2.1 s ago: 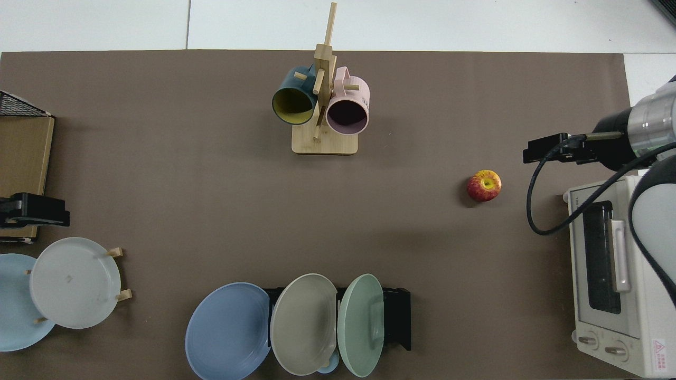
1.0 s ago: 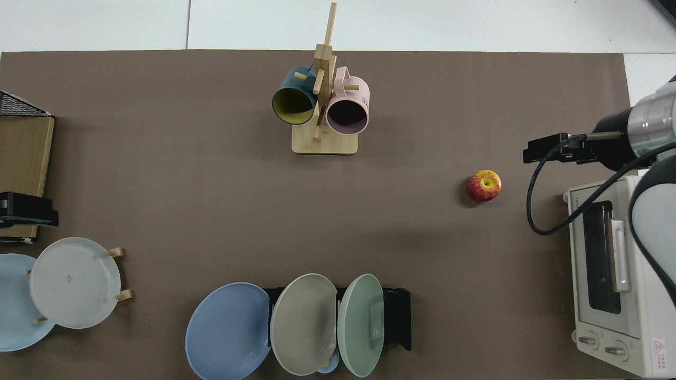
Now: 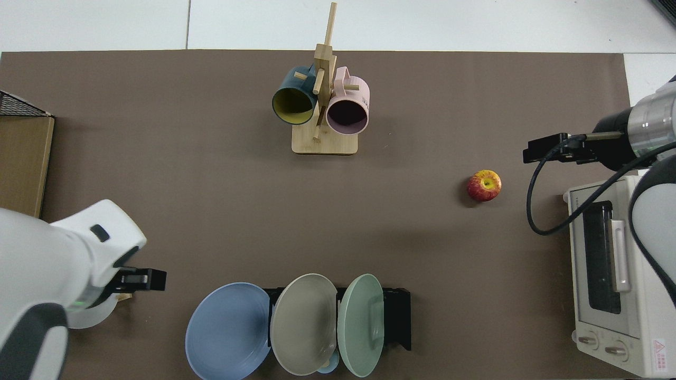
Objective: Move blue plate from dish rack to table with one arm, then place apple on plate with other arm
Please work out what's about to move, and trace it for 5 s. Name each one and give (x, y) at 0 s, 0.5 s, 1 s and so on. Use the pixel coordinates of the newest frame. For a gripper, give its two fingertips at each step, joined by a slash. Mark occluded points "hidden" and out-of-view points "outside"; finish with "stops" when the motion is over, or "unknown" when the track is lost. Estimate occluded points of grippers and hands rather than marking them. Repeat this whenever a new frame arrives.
blue plate: (228, 331) (228, 331) (228, 331) (228, 331) (228, 329) (226, 323) (214, 306) (215, 252) (259, 213) (305, 211) (325, 221)
robot's left gripper: (151, 284)/(89, 284) (198, 323)/(145, 320) (211, 339)/(163, 334) (207, 329)/(169, 326) (203, 324)/(180, 322) (193, 320)/(189, 319) (181, 320)/(177, 319) (173, 240)/(168, 240) (218, 217)/(215, 218) (268, 214)/(265, 214) (292, 226)/(289, 227)
robot's right gripper: (577, 158)/(528, 157) (577, 158)/(528, 157) (577, 158)/(528, 157) (577, 158)/(528, 157) (579, 158)/(529, 157) (601, 163)/(549, 162) (545, 177)/(500, 175) (518, 181)/(478, 180) (506, 178)/(469, 177) (500, 184)/(464, 183) (493, 187)/(465, 186)

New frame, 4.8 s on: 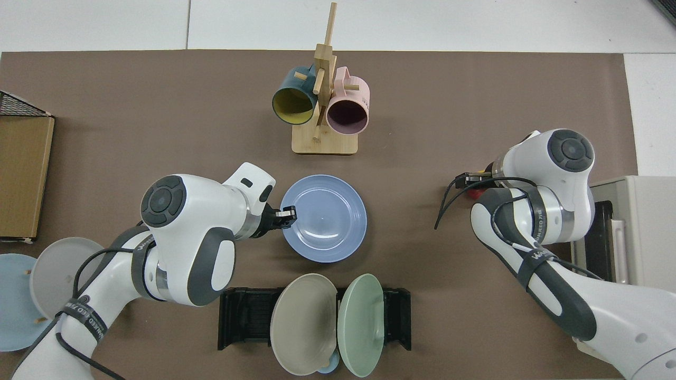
red-yellow apple: (484, 186) (487, 183) (507, 181) (503, 181) (463, 184) (406, 192) hidden hidden hidden (327, 225) (327, 225)
robot's left gripper: (289, 223)/(286, 224) (296, 230)/(293, 231) (301, 228)/(291, 231) (297, 226)/(259, 234) (257, 223)/(214, 233) (204, 209)/(155, 224) (155, 209)/(103, 223) (56, 216)/(0, 224) (60, 217)/(2, 221) (82, 216)/(24, 216) (70, 209)/(8, 208)
robot's right gripper: (493, 187)/(465, 187) (499, 182)/(470, 181) (527, 179)/(493, 178) (525, 179)/(491, 177) (480, 183)/(446, 179) (423, 193)/(391, 185) (363, 199)/(334, 189) (346, 215)/(319, 204) (345, 232)/(312, 218) (372, 204)/(334, 187) (475, 167)/(429, 160)

